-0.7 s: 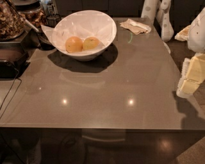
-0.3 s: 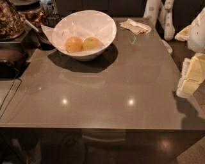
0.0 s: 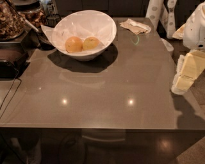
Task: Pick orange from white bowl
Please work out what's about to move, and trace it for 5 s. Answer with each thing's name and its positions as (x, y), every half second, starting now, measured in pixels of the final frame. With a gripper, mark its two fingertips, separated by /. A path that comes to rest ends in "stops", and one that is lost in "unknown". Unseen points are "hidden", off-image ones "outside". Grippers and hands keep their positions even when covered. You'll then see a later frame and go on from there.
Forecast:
white gripper with yellow fingers: (177, 93)/(176, 83) (159, 78)/(158, 69) (145, 71)/(145, 62) (136, 65)/(136, 58) (129, 57)/(130, 50) (122, 50)/(123, 44) (115, 43)/(116, 38) (108, 39)/(110, 33) (102, 38)/(104, 33) (96, 38)/(98, 33) (94, 40)/(96, 35)

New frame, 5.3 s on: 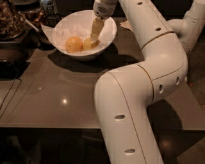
yellowish orange: (91, 45) (91, 45) (91, 45) (91, 45) (91, 45) (91, 45) (91, 45) (91, 45) (92, 45) (92, 43) (93, 37)
white gripper with yellow fingers: (93, 41)/(95, 37) (92, 44)/(94, 38) (92, 45)/(94, 39) (92, 47)/(95, 39) (91, 48)/(95, 39) (90, 49)/(94, 41) (89, 51)/(94, 42) (89, 52)/(93, 43) (89, 51)/(92, 44) (89, 50)/(92, 42) (89, 47)/(92, 38)

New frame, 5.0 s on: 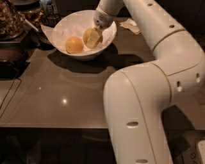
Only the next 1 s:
yellowish orange: (93, 37) (91, 35) (89, 32)
white gripper with yellow fingers: (89, 47)/(92, 38) (88, 45)/(90, 36) (87, 42)/(89, 33)

